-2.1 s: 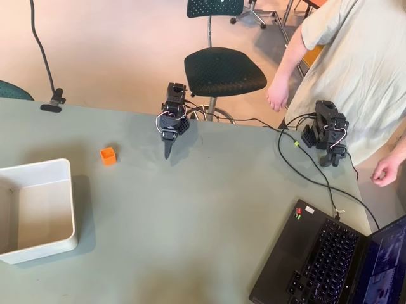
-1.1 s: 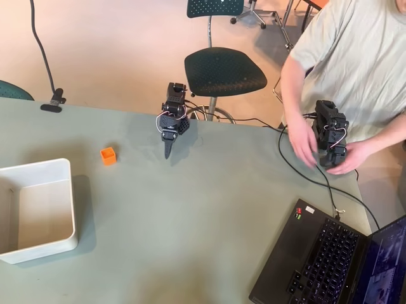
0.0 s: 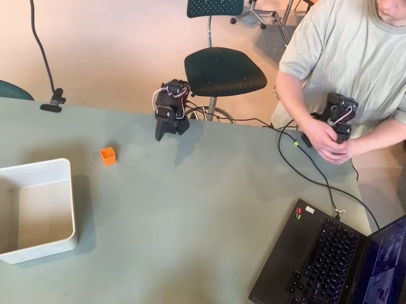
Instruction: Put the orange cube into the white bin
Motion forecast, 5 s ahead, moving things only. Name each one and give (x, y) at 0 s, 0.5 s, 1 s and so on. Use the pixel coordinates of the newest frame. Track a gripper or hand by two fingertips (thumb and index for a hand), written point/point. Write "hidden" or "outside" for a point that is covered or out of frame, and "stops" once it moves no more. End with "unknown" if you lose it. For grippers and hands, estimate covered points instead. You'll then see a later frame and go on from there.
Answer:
black robot gripper: (157, 140)/(159, 141) (121, 133)/(130, 133) (104, 146)/(122, 143) (93, 153)/(122, 149) (93, 160)/(122, 153) (95, 161)/(120, 154) (99, 158)/(119, 153) stops
hand on the left: (337, 140)/(345, 152) (305, 143)/(312, 155) (285, 155)/(292, 167) (275, 163)/(283, 174) (271, 169)/(279, 179) (269, 168)/(277, 179) stops
hand on the right: (335, 146)/(326, 158) (312, 146)/(301, 154) (302, 156)/(292, 165) (295, 162)/(286, 169) (291, 166)/(282, 174) (289, 167)/(280, 175) (288, 166)/(278, 174) (288, 167)/(278, 176) stops

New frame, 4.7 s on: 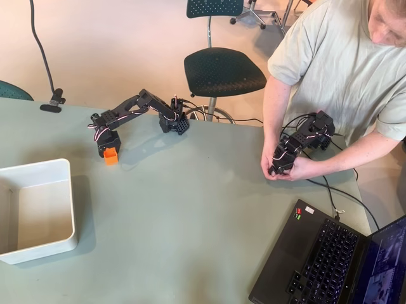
orange cube: (111, 156) (108, 156) (95, 146) (62, 126) (51, 155) (49, 168) (50, 176) (63, 192) stops
black robot gripper: (103, 158)/(118, 153) (100, 157)/(115, 153) (86, 146)/(102, 145) (53, 120)/(72, 127) (41, 149)/(62, 155) (41, 161)/(60, 170) (37, 156)/(53, 175) (36, 146)/(53, 173) (70, 132)/(75, 138) (111, 117)/(114, 120) (141, 113)/(143, 114)
hand on the left: (271, 167)/(276, 179) (268, 167)/(273, 177) (259, 152)/(261, 161) (279, 139)/(289, 151) (279, 162)/(286, 179) (272, 174)/(276, 194) (266, 177)/(273, 196) (286, 164)/(294, 181) (331, 135)/(341, 153) (352, 120)/(358, 136) (358, 118)/(363, 132)
hand on the right: (289, 168)/(278, 177) (285, 168)/(274, 175) (275, 155)/(263, 161) (281, 153)/(269, 162) (280, 180)/(266, 191) (279, 191)/(269, 203) (279, 193)/(270, 206) (294, 181)/(285, 189) (330, 154)/(320, 165) (343, 138)/(333, 146) (348, 132)/(337, 139)

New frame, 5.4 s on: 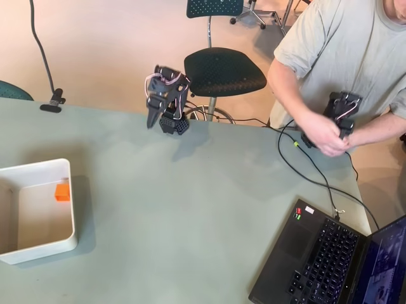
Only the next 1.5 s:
black robot gripper: (148, 128)/(150, 129) (153, 148)/(154, 149) (154, 152)/(155, 152) (155, 154)/(156, 154)
hand on the left: (340, 133)/(347, 147) (332, 151)/(342, 164) (328, 154)/(340, 167) (324, 156)/(338, 170)
hand on the right: (340, 141)/(330, 150) (337, 156)/(326, 166) (334, 158)/(324, 168) (331, 160)/(322, 169)

